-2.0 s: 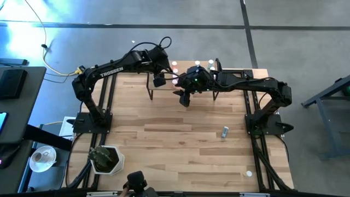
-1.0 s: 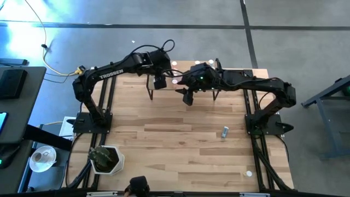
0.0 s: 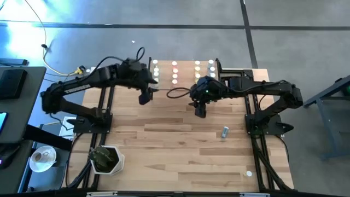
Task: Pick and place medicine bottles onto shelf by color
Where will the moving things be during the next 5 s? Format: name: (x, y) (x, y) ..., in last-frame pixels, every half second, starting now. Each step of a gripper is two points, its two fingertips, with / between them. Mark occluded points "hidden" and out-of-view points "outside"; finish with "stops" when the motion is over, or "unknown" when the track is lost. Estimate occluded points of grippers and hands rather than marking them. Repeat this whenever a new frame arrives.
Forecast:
robot's left gripper: (158, 83)/(158, 90) (159, 96)/(159, 102) (161, 101)/(160, 108) (160, 102)/(160, 109) (160, 103)/(161, 109) (160, 108)/(160, 114) stops
robot's right gripper: (189, 104)/(190, 97) (198, 115)/(200, 109) (211, 135)/(213, 129) (223, 154)/(226, 148) (238, 168)/(240, 161) (250, 175)/(253, 169) (251, 175)/(255, 169) (248, 176)/(252, 171) (248, 175)/(251, 171) (246, 176)/(248, 173) (228, 177)/(230, 173)

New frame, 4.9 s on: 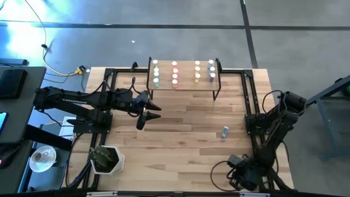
yellow medicine bottle with white cap: hidden hidden (186, 133) (188, 108) (196, 86) hidden hidden hidden hidden hidden hidden
robot's left gripper: (161, 110)/(161, 116) (161, 110)/(161, 116) (161, 98)/(162, 105) (160, 95)/(161, 101) (160, 95)/(161, 101) (160, 96)/(161, 102) stops
robot's right gripper: (233, 178)/(235, 174) (205, 165)/(207, 161) (188, 136)/(189, 132) (190, 111)/(191, 107) (199, 89)/(201, 86) (202, 76)/(204, 74) (202, 80)/(204, 77) (199, 84)/(202, 81) stops

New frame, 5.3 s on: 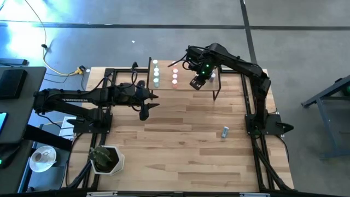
robot's right gripper: (199, 85)/(202, 82) (199, 86)/(201, 83) (199, 85)/(201, 82) (198, 84)/(201, 81) (197, 85)/(200, 81) (197, 85)/(200, 82) (197, 85)/(200, 81) (197, 86)/(200, 81) (196, 83)/(199, 79) (196, 82)/(199, 76) (208, 98)/(212, 93)

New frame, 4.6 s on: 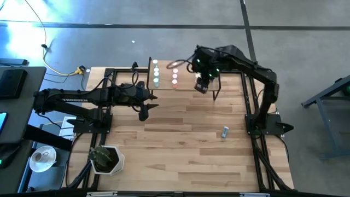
blue medicine bottle with white cap: (225, 132) (225, 132) (225, 132) (225, 132) (225, 132) (225, 132) (225, 132) hidden hidden (186, 126) (182, 122)
robot's left gripper: (157, 98)/(158, 105) (157, 98)/(158, 105) (157, 98)/(158, 105) (157, 98)/(158, 105) (157, 98)/(158, 105) (157, 98)/(158, 105) (157, 98)/(158, 105) (157, 98)/(158, 105) (157, 98)/(158, 105) (157, 96)/(158, 104) (161, 102)/(161, 111)
robot's right gripper: (198, 83)/(201, 78) (210, 101)/(214, 96) (219, 120)/(225, 117) (218, 130)/(224, 129) (221, 134)/(227, 134) (222, 131)/(228, 132) (222, 133)/(228, 134) (220, 135)/(225, 135) (211, 134)/(213, 133) (191, 133)/(192, 132) (179, 127)/(180, 124)

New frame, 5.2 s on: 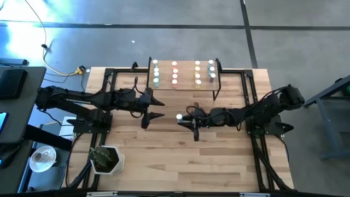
robot's left gripper: (165, 105)/(164, 115) (177, 111)/(176, 121) (182, 115)/(180, 124) (182, 115)/(180, 123) (182, 117)/(181, 121) (181, 117)/(181, 121) stops
robot's right gripper: (178, 123)/(178, 120) (177, 123)/(177, 120) (177, 122)/(177, 119) (177, 122)/(177, 119) (177, 122)/(177, 119) (177, 122)/(177, 119) (177, 124)/(177, 118) (180, 123)/(181, 117) (188, 116)/(188, 110) (188, 108)/(189, 101) (186, 106)/(187, 99)

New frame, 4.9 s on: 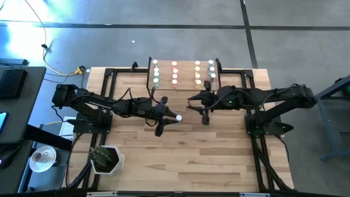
blue medicine bottle with white cap: (179, 119) (179, 118) (179, 118) (179, 118) (179, 118) (178, 121) (178, 127) (174, 148) (173, 155) stops
robot's left gripper: (179, 118)/(179, 122) (179, 117)/(179, 121) (179, 117)/(179, 120) (180, 116)/(179, 120) (180, 116)/(179, 120) (180, 116)/(179, 120) (180, 115)/(179, 120) (179, 115)/(178, 123) (172, 122)/(172, 130) (171, 131)/(171, 139) (172, 141)/(174, 148)
robot's right gripper: (187, 107)/(188, 100) (180, 118)/(180, 110) (177, 121)/(177, 112) (177, 120)/(177, 112) (177, 120)/(177, 114) (177, 120)/(177, 114) (177, 120)/(177, 114) (178, 120)/(178, 115) (178, 118)/(178, 111) (180, 105)/(182, 98) (184, 96)/(186, 90)

